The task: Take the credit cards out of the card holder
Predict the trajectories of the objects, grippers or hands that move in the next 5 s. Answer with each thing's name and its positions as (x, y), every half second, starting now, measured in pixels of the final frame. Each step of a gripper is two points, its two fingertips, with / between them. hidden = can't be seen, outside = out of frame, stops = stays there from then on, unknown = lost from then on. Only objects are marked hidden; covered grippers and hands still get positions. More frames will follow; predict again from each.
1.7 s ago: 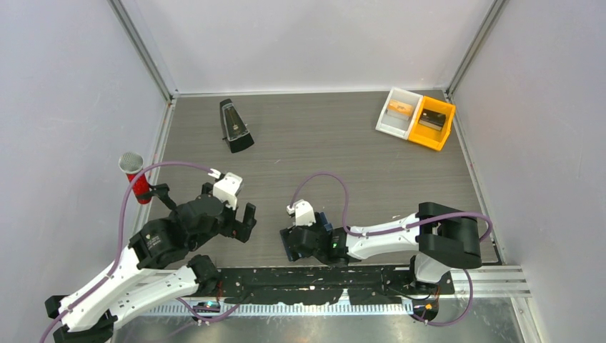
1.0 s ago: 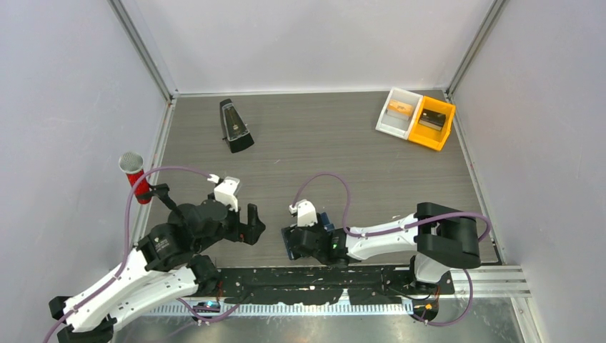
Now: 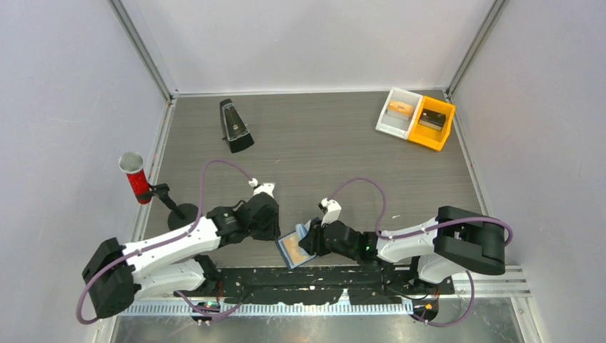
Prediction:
robot's left gripper: (272, 231)/(279, 232) (291, 231)/(296, 231) (306, 231)/(309, 232) (316, 232)/(319, 232) (317, 230)/(320, 231) (302, 219)/(307, 219) (276, 232)/(285, 231) (276, 239)/(285, 238) stops
robot's right gripper: (299, 243)/(306, 241) (298, 243)/(306, 240) (300, 241)/(316, 236) (316, 236)/(333, 230) (311, 240)/(318, 237) (304, 247)/(313, 243) (298, 250)/(314, 243) stops

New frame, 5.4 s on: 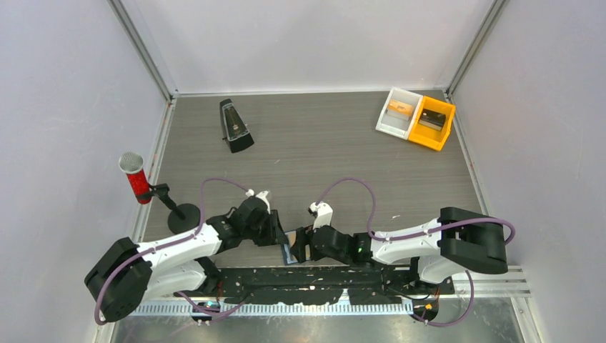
robot's left gripper: (281, 241)/(288, 240) (281, 241)/(289, 240) (284, 240)/(290, 239) (283, 240)/(290, 239) (285, 241)/(291, 240) (287, 240)/(293, 239) (286, 240)/(292, 239) (273, 232)/(281, 231) (267, 233)/(275, 232) (267, 235)/(275, 233) (274, 238)/(281, 237)
robot's right gripper: (291, 249)/(310, 242) (290, 249)/(309, 241) (292, 249)/(310, 240) (294, 248)/(311, 241) (298, 247)/(315, 240) (310, 242)/(329, 235) (308, 244)/(326, 237) (296, 244)/(316, 236) (295, 245)/(317, 238) (300, 244)/(316, 239) (302, 245)/(314, 241)

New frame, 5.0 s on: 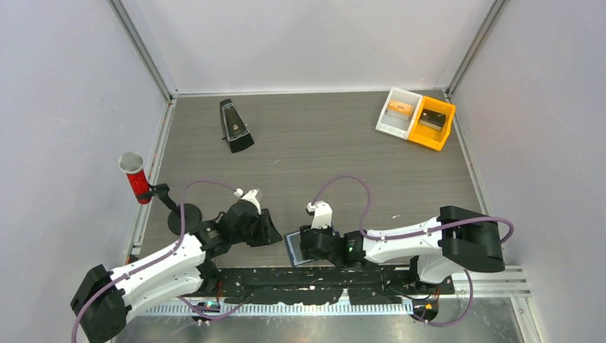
robot's left gripper: (273, 238)/(281, 237) (289, 235)/(295, 235) (295, 236)/(301, 235) (301, 236)/(307, 236) (305, 236)/(310, 235) (305, 236)/(312, 235) stops
robot's right gripper: (302, 245)/(313, 242) (307, 243)/(319, 239) (324, 239)/(336, 236) (327, 233)/(336, 231) (323, 233)/(330, 232) (323, 239)/(329, 238) stops

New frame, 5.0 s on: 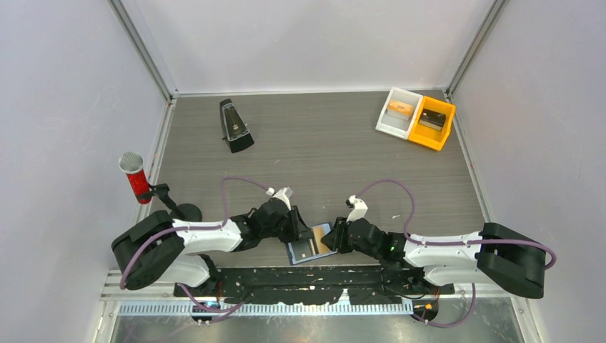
orange credit card: (320, 240) (317, 238) (306, 234) (297, 230) (296, 227) (297, 227) (304, 226) (309, 231) (314, 228) stops
robot's left gripper: (309, 235)/(313, 234) (310, 233)/(310, 232) (297, 228)/(298, 228) (288, 226)/(288, 226) (285, 223)/(286, 223) (287, 224)/(287, 224) (284, 223)/(293, 216) (282, 220)/(295, 222) (293, 225)/(303, 231) (308, 228)/(308, 229) (310, 227)/(310, 227)
robot's right gripper: (322, 240)/(327, 239) (324, 240)/(329, 239) (328, 236)/(334, 235) (315, 229)/(321, 220) (306, 250)/(309, 230) (302, 235)/(304, 226) (309, 227)/(310, 226) (317, 237)/(317, 236) (321, 229)/(322, 229) (320, 236)/(321, 234) (326, 232)/(327, 227)

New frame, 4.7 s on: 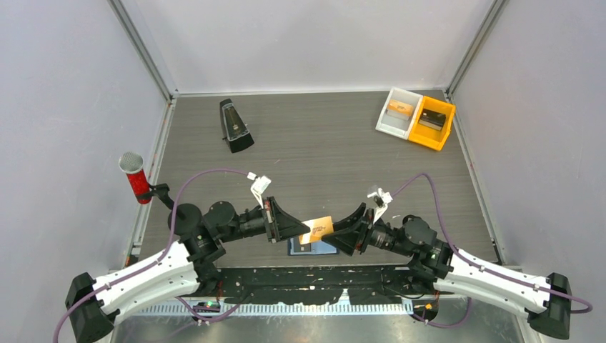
orange credit card: (316, 230) (317, 231) (319, 222) (322, 207) (342, 162) (382, 126) (394, 105) (400, 98) (402, 99) (401, 102) (400, 104)
robot's left gripper: (309, 227)/(310, 227) (310, 227)/(310, 227) (309, 225)/(309, 226) (296, 215)/(311, 222) (272, 205)/(295, 219) (253, 199)/(277, 218) (251, 198)/(276, 218) stops
robot's right gripper: (322, 236)/(324, 228) (327, 231)/(328, 228) (329, 232)/(329, 232) (334, 211)/(334, 211) (351, 166)/(352, 166) (390, 131)/(391, 131) (395, 107)/(396, 107) (404, 100)/(404, 100) stops

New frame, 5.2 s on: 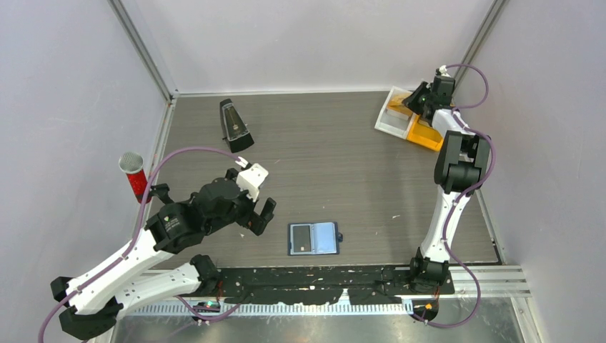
robot's left gripper: (248, 194)/(273, 214) (248, 194)/(273, 214) (248, 194)/(272, 214) (244, 193)/(270, 212) (247, 204)/(274, 217) (264, 226)/(288, 230) (278, 227)/(294, 227) (287, 230)/(296, 229) (299, 232)/(301, 232) (296, 239)/(304, 238) (296, 236)/(306, 236)
robot's right gripper: (403, 102)/(404, 103) (404, 103)/(409, 106) (407, 102)/(414, 106) (404, 94)/(411, 98) (350, 150)/(359, 152) (333, 209)/(342, 208) (320, 224)/(325, 224) (310, 237)/(315, 236) (311, 237)/(316, 236) (317, 234)/(323, 233) (323, 236)/(328, 236)

